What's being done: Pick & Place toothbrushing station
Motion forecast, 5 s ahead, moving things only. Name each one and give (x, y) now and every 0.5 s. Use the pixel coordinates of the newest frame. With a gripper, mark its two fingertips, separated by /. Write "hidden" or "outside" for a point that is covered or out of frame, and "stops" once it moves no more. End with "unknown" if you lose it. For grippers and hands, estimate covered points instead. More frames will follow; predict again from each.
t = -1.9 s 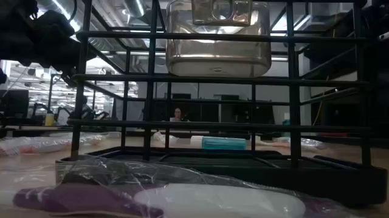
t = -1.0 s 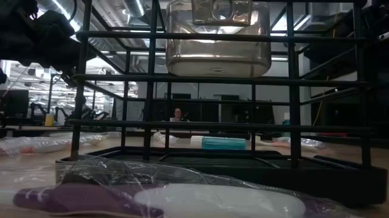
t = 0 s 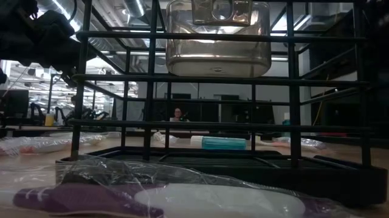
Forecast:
robot's left gripper: (95, 56)/(94, 54) (99, 55)/(98, 53) (109, 44)/(109, 42) outside outside outside outside outside outside outside outside
robot's right gripper: (310, 35)/(302, 45) (303, 24)/(298, 38) outside outside outside (297, 16)/(303, 23) (291, 62)/(301, 64) (281, 94)/(289, 93) (286, 100)/(292, 99) (285, 110)/(290, 108) (290, 117)/(295, 116)

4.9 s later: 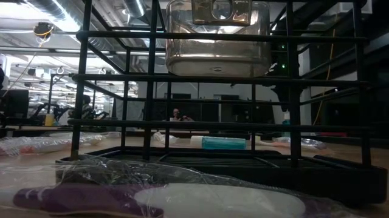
robot's right gripper: (284, 112)/(290, 111) (288, 120)/(294, 120) (289, 119)/(296, 118) (280, 110)/(286, 109) (282, 111)/(289, 111) (283, 111)/(288, 111) (282, 111)/(287, 111) (282, 111)/(288, 112) (287, 116)/(293, 116) (282, 116)/(288, 116) (284, 116)/(287, 116)

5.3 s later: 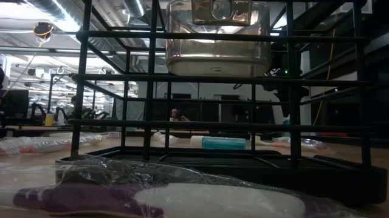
blue mouthwash bottle with white cap: (287, 126) (282, 98) (277, 48) hidden hidden hidden hidden hidden (226, 3) (229, 7) (222, 9)
robot's left gripper: outside outside outside (127, 4)/outside (118, 18)/(119, 14) (115, 19)/(115, 16) stops
robot's right gripper: (284, 116)/(287, 116) (274, 89)/(277, 91) outside/(276, 9) outside outside outside outside outside outside outside outside

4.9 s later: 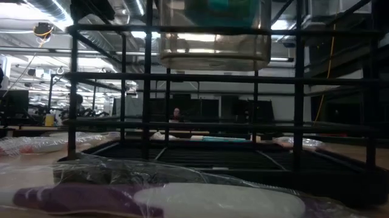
blue mouthwash bottle with white cap: (224, 6) (216, 17) (213, 3) (214, 12) (231, 24) stops
robot's left gripper: (113, 19)/(113, 16) (112, 20)/(113, 17) (112, 20)/(113, 17) (112, 20)/(113, 17) (112, 20)/(113, 17) outside outside outside outside outside outside
robot's right gripper: outside outside outside outside outside outside (269, 1)/(284, 16) (279, 79)/(296, 83) (275, 117)/(289, 119) (257, 117)/(268, 121) (226, 85)/(231, 101)

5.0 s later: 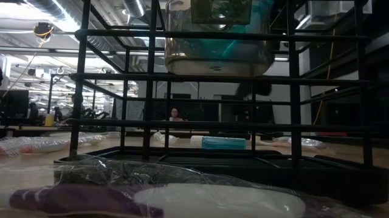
blue mouthwash bottle with white cap: (219, 143) (219, 143) (219, 143) (218, 140) (217, 133) hidden hidden hidden hidden hidden hidden
robot's right gripper: (226, 85)/(231, 101) (196, 102)/(201, 115) (189, 130)/(195, 137) (190, 146)/(196, 151) (192, 143)/(195, 144) (172, 14)/(178, 21) outside outside/(206, 1) outside outside outside

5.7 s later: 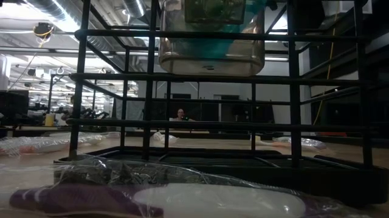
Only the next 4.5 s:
robot's right gripper: (178, 2)/(190, 13) outside/(192, 17) outside outside outside outside outside outside outside outside

